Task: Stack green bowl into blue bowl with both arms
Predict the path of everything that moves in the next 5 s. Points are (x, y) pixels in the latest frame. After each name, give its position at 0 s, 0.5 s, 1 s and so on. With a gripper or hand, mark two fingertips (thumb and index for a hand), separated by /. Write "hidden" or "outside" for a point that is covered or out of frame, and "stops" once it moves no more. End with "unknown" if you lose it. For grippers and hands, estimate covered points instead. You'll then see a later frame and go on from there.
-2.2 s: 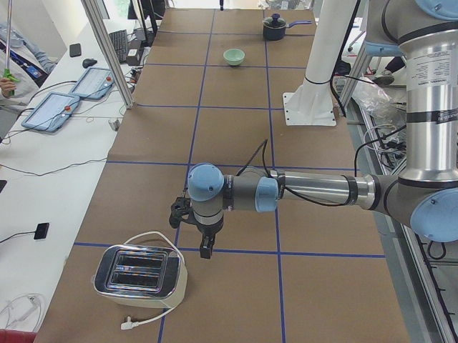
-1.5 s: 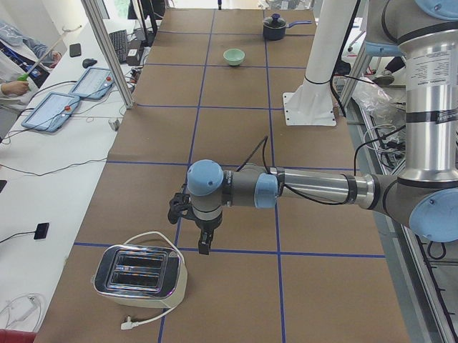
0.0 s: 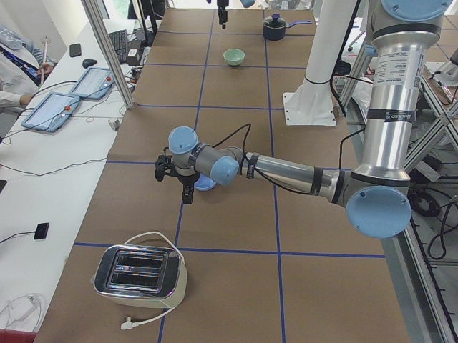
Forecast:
green bowl: (234, 57) (234, 57) (234, 57) (234, 57) (234, 57) (234, 57) (234, 57) (233, 56) (229, 54) (225, 53) (220, 55)
blue bowl: (204, 180) (204, 180) (204, 180) (204, 180) (204, 180) (204, 180) (204, 180) (204, 172) (204, 154) (204, 136) (210, 120)
left gripper: (187, 204)/(189, 198) (189, 193)/(192, 187) (190, 196)/(192, 190) (192, 196)/(194, 190) (194, 194)/(196, 189) (196, 193)/(198, 188) (197, 192)/(198, 189) (197, 184)/(199, 181) (198, 165)/(200, 163) (199, 147)/(201, 144) (207, 130)/(209, 128)
right gripper: (223, 29)/(224, 26) (227, 38)/(228, 36) (230, 43)/(231, 40) (232, 47)/(232, 44) (233, 50)/(234, 47) (234, 54)/(235, 51) (234, 54)/(234, 51) (231, 53)/(232, 51) (227, 52)/(227, 50) (222, 51)/(223, 49) (218, 52)/(219, 50)

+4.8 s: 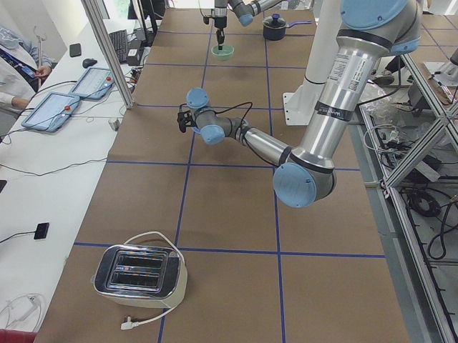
green bowl: (223, 52) (218, 58) (213, 63) (216, 67) (218, 71) (223, 74) (228, 76) (230, 82) (231, 88) (232, 92) (233, 93)
blue bowl: (204, 127) (216, 112) (226, 99) (228, 101) (230, 103) stops
left gripper: (200, 137)/(201, 135) (215, 123)/(217, 120) (230, 109)/(231, 107) (232, 111)/(233, 109) (233, 112)/(234, 110) (228, 114)/(230, 110) (224, 115)/(226, 111) (220, 119)/(222, 114) (216, 124)/(217, 119) (214, 127)/(215, 122) (213, 128)/(215, 124)
right gripper: (220, 50)/(220, 48) (216, 55)/(217, 53) (213, 60)/(214, 58) (216, 63)/(216, 61) (218, 67)/(218, 65) (221, 69)/(221, 66) (224, 70)/(225, 68) (226, 76)/(226, 74) (227, 84)/(228, 82) (228, 88)/(229, 86) (228, 90)/(229, 88)

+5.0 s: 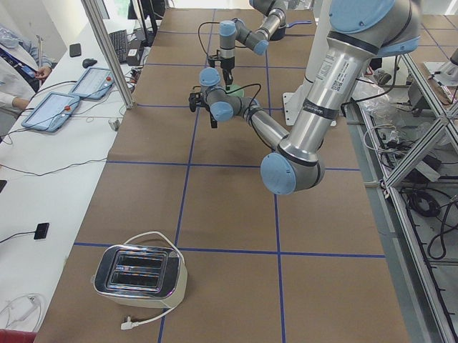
left gripper: (213, 128)/(215, 124) (213, 129)/(215, 125) (213, 129)/(215, 125) (213, 129)/(215, 125) (204, 130)/(206, 126) (199, 149)/(201, 145) (196, 178)/(199, 173) (193, 206)/(196, 202) (196, 225)/(200, 220) (200, 242)/(204, 238) (204, 260)/(208, 255)
right gripper: (228, 90)/(229, 88) (229, 91)/(230, 89) (228, 91)/(229, 87) (227, 90)/(228, 86) (213, 72)/(213, 68) (210, 55)/(211, 51) (214, 39)/(215, 35) (219, 23)/(219, 20) (223, 19)/(224, 16) (227, 16)/(228, 14) (232, 14)/(232, 12)
hand on the right: (40, 68)/(37, 74) (40, 68)/(37, 74) (40, 68)/(37, 74) (40, 69)/(37, 74) (40, 69)/(37, 75) (40, 69)/(38, 75) (41, 69)/(39, 75) (41, 69)/(39, 75) (43, 69)/(41, 75) (45, 69)/(44, 75) (47, 69)/(46, 75)

